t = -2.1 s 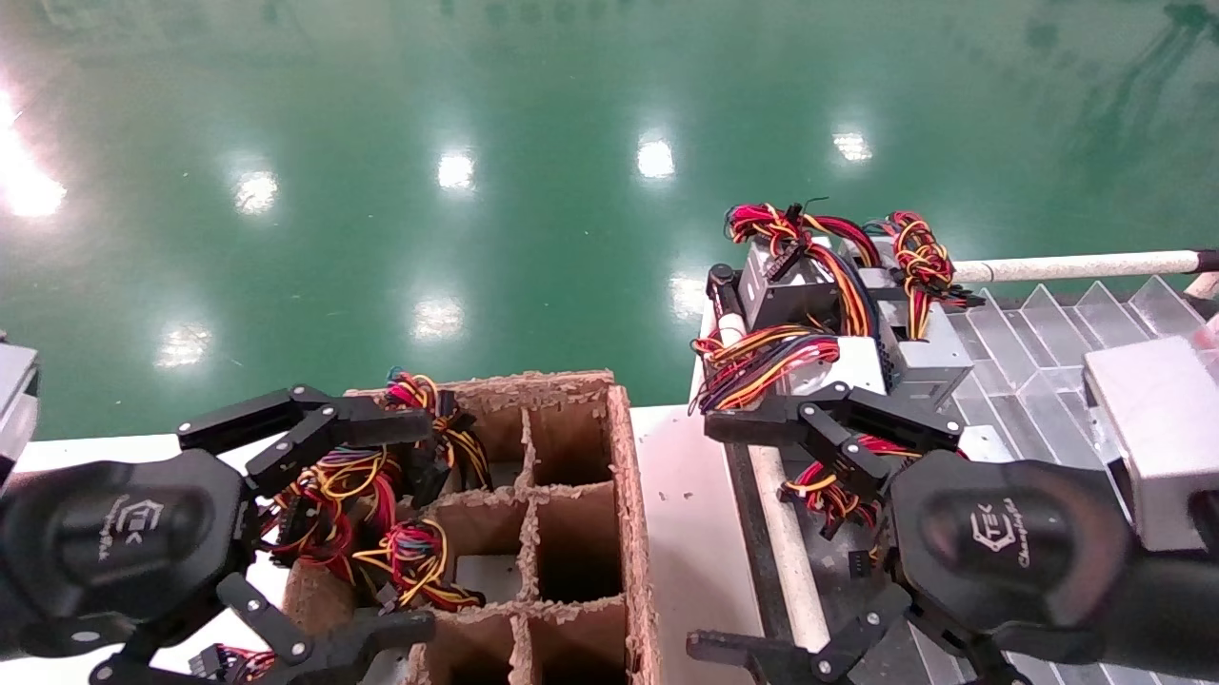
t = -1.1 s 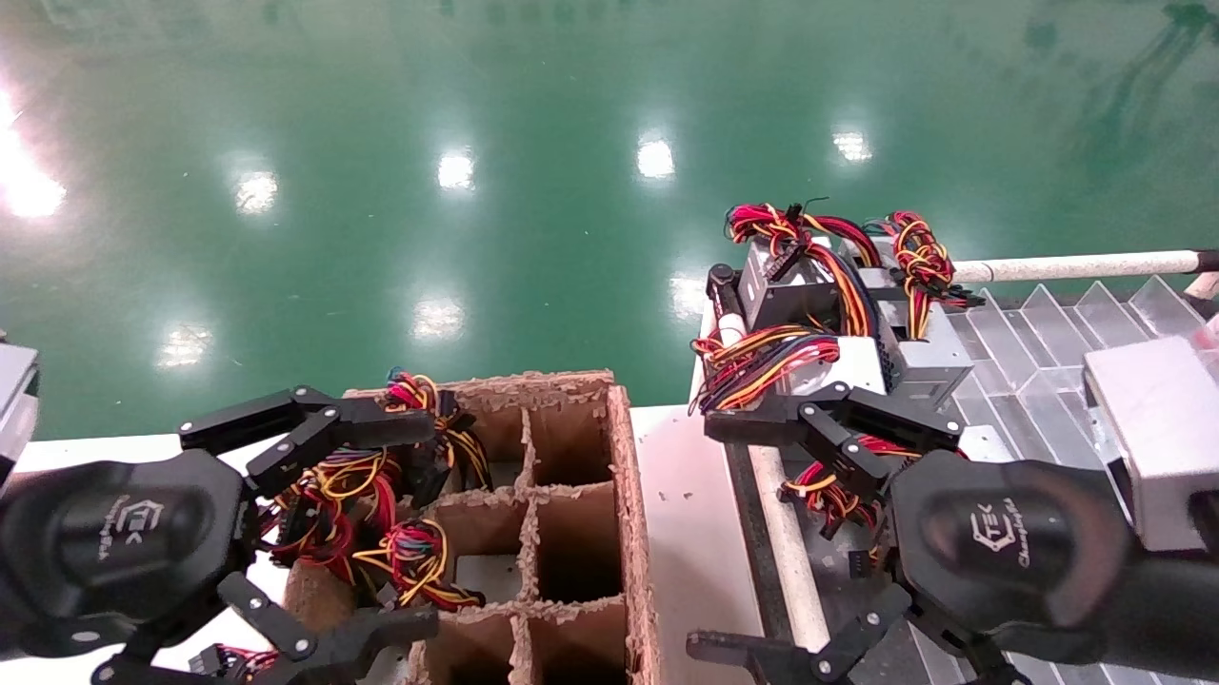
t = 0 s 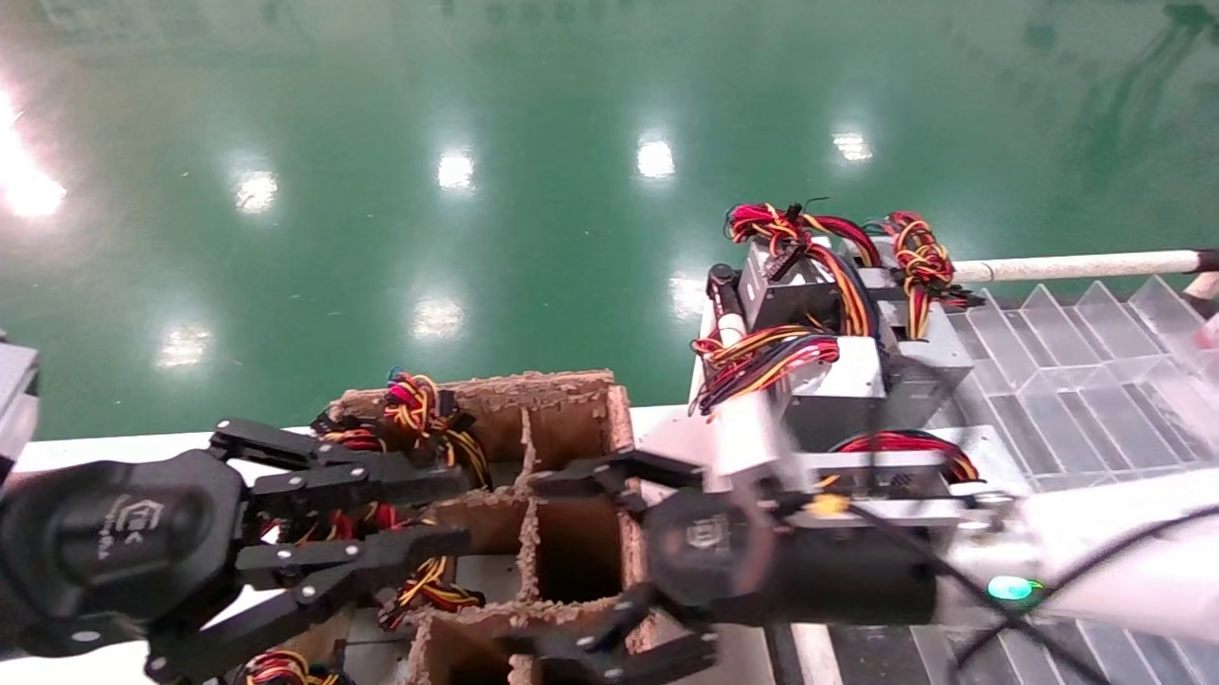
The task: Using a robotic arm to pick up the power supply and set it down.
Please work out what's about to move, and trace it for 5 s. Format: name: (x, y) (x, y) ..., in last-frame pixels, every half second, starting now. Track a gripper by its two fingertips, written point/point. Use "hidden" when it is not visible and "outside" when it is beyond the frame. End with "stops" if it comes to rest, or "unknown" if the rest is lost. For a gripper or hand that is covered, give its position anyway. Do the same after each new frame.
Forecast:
grey power supply with coloured cables: (476, 597) (476, 597) (476, 597) (476, 597) (476, 597) (476, 597) (480, 567) (490, 489) (555, 387) (716, 386) (837, 499)
robot's left gripper: (464, 550)/(461, 473) (468, 518)/(467, 500) stops
robot's right gripper: (535, 637)/(556, 509) (418, 648)/(447, 531) (394, 647)/(423, 547) (382, 609)/(404, 548) (398, 598)/(406, 574) (406, 585)/(410, 568) (417, 477)/(423, 461) (427, 249)/(435, 238) (534, 76)/(543, 65) (801, 62)/(810, 51) (1002, 294)/(1003, 273)

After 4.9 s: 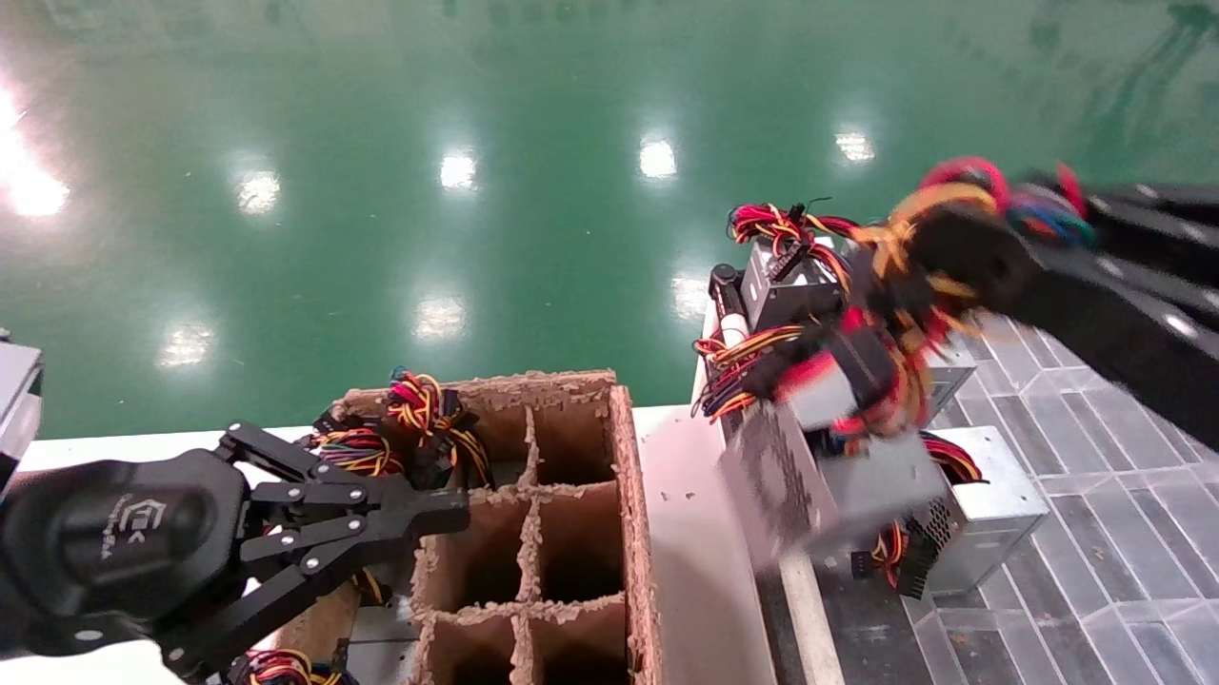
grey power supply with coloured cables: (831, 470) (863, 613) (901, 654) (940, 623) (947, 601) (898, 575) (867, 537) (853, 511) (876, 540) stops
robot's right gripper: (968, 230)/(971, 212) (1078, 505)/(1072, 477) (1193, 497)/(1187, 475) (1189, 467)/(1191, 453) (1115, 394)/(1122, 385) (893, 361)/(899, 351) (819, 305)/(826, 295) (835, 335)/(842, 325) (832, 343)/(839, 333) (793, 332)/(809, 309) (826, 302)/(863, 244)

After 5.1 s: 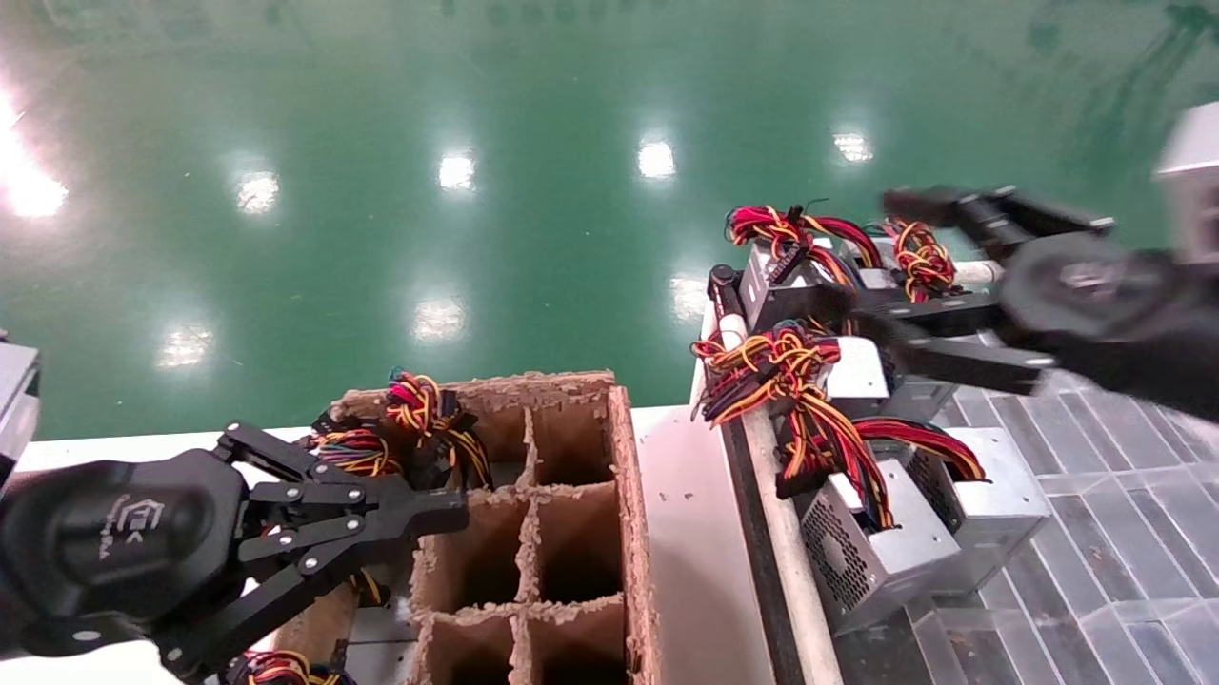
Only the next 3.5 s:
robot's left gripper: (468, 514)/(468, 504) (468, 516)/(468, 503) (466, 539)/(464, 482) (452, 586)/(448, 447) (434, 618)/(432, 428) stops
robot's right gripper: (857, 299)/(899, 229) (1050, 359)/(1095, 235) (1070, 532)/(1081, 365) (868, 640)/(867, 456) (712, 646)/(716, 468) (718, 647)/(722, 469) (726, 647)/(730, 469) (729, 647)/(733, 468)

